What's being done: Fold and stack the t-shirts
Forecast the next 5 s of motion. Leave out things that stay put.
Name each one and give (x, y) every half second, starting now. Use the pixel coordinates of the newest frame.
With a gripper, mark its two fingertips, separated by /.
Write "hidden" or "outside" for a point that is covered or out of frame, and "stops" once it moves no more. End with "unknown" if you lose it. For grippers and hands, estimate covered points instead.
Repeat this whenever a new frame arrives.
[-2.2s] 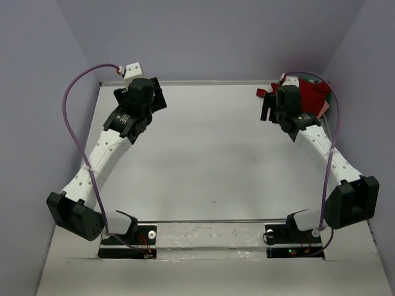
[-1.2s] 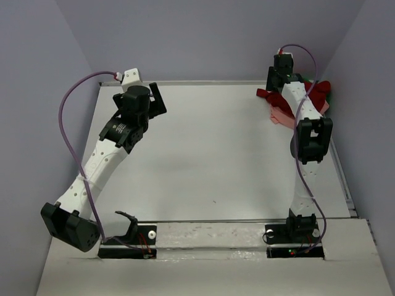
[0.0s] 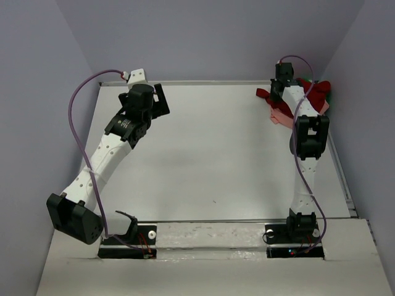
red t-shirt: (299, 99) (292, 90) (285, 74) (293, 69) (308, 68) (296, 75) (292, 92) (331, 80) (257, 120) (188, 157) (188, 157)
robot's left gripper: (141, 109)/(163, 103) (144, 113)/(166, 108) (148, 115)/(169, 111) (150, 124)/(172, 120) (128, 72)/(153, 65) (108, 80)/(135, 71) (61, 83)/(89, 67) (78, 82)/(107, 69) (76, 87)/(104, 74) (87, 87)/(116, 75) (145, 102)/(167, 99)
robot's right gripper: (276, 100)/(276, 100) (289, 65)/(289, 65) (313, 13)/(313, 13) outside outside outside outside outside (161, 86)/(173, 70) (215, 63)/(219, 61) (222, 155)/(230, 153)

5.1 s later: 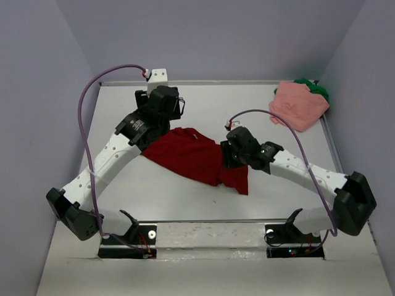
red t-shirt: (188, 157) (188, 157) (188, 157) (187, 156) (185, 155) (204, 132) (251, 98) (262, 109) (265, 116) (269, 124) (278, 121)
robot's left gripper: (149, 108)/(170, 106) (151, 114)/(172, 112) (145, 112)/(167, 110) (143, 112)/(165, 109) (136, 109)/(159, 106) (143, 115)/(165, 112) (151, 118)/(173, 117) (154, 120)/(176, 119) (164, 125)/(185, 125) (197, 145)/(217, 150) (178, 133)/(201, 133)
robot's right gripper: (223, 161)/(232, 159) (235, 195)/(242, 195) (235, 191)/(243, 191) (231, 186)/(239, 186) (233, 183)/(233, 183) (239, 97)/(239, 97) (266, 15)/(266, 15) (248, 10)/(248, 10) outside outside outside

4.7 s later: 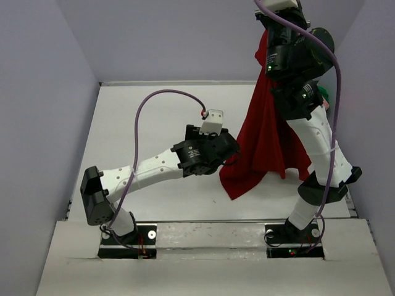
red t-shirt: (270, 128) (291, 119) (317, 113) (329, 115) (273, 144) (191, 147) stops
robot's left gripper: (192, 140)/(213, 143) (174, 133)/(197, 132) (175, 134)/(198, 133) (175, 133)/(198, 132) (167, 138)/(190, 136) (173, 139)/(195, 138) (170, 119)/(170, 119) (160, 120)/(174, 119) (153, 128)/(164, 127) (154, 134)/(165, 134) (158, 134)/(158, 134)
robot's right gripper: outside outside outside outside (201, 39)/(201, 39) (218, 35)/(245, 18) (240, 86)/(240, 86) (220, 135)/(233, 128) (217, 158)/(230, 151) (209, 175)/(221, 168) (209, 174)/(209, 174)

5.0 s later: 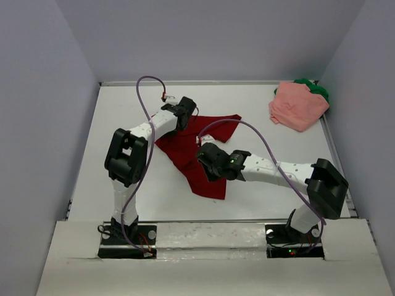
red t-shirt: (191, 147) (190, 146) (188, 146) (189, 147) (194, 151) (195, 153) stops
robot's left gripper: (158, 134)/(158, 134) (140, 110)/(140, 110) (138, 115)/(138, 115) (135, 113)/(135, 113) (125, 115)/(125, 115) (126, 126)/(126, 126) (116, 135)/(129, 125) (130, 122)/(149, 114) (171, 136)/(184, 135) (175, 141)/(186, 140) (175, 140)/(186, 139)
robot's right gripper: (209, 174)/(209, 174) (204, 182)/(204, 182) (204, 188)/(204, 188) (207, 184)/(207, 184) (234, 192)/(234, 192) (254, 191)/(254, 191) (217, 152)/(233, 151) (228, 140)/(236, 140) (227, 132)/(236, 133) (238, 115)/(245, 117) (240, 114)/(247, 116)

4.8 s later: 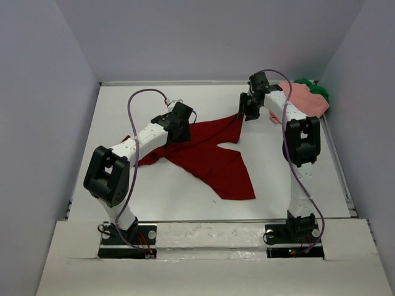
red t-shirt: (196, 155) (196, 155) (196, 155) (196, 155) (196, 155) (196, 155) (197, 154) (197, 154) (197, 154) (197, 154) (216, 143)
robot's left gripper: (175, 140)/(186, 139) (175, 139)/(186, 137) (176, 134)/(187, 133) (176, 134)/(187, 133) (184, 139)/(195, 138) (199, 161)/(215, 163) (201, 171)/(214, 175) (204, 165)/(216, 167) (207, 168)/(211, 169) (208, 168)/(208, 168) (211, 160)/(211, 160)
robot's right gripper: (237, 118)/(244, 120) (241, 112)/(248, 114) (238, 113)/(245, 115) (237, 114)/(241, 115) (240, 114)/(240, 114) (241, 114)/(241, 114) (241, 112)/(241, 112) (240, 112)/(240, 112) (240, 112)/(240, 112) (241, 112)/(241, 112) (254, 86)/(254, 86)

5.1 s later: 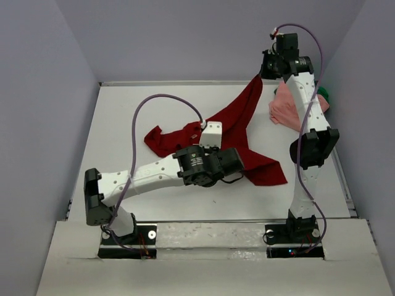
red t-shirt: (221, 141) (226, 143) (226, 142) (225, 141) (225, 142) (223, 143) (222, 143) (217, 147) stops
robot's left gripper: (207, 160)/(207, 160) (175, 142)/(175, 142) (140, 124)/(140, 124) (147, 124)/(147, 124) (138, 128)/(158, 121) (197, 165)/(206, 166) (216, 193)/(223, 196) (218, 191)/(226, 194) (222, 192)/(231, 196) (227, 193)/(236, 198) (224, 191)/(224, 191)
robot's right gripper: (259, 75)/(259, 75) (288, 61)/(288, 61) (319, 49)/(319, 49) (304, 66)/(304, 66) (301, 67)/(301, 67) (294, 68)/(294, 68) (290, 69)/(290, 69) (266, 84)/(266, 84) (267, 81)/(267, 81) (267, 81)/(267, 81) (271, 81)/(271, 81)

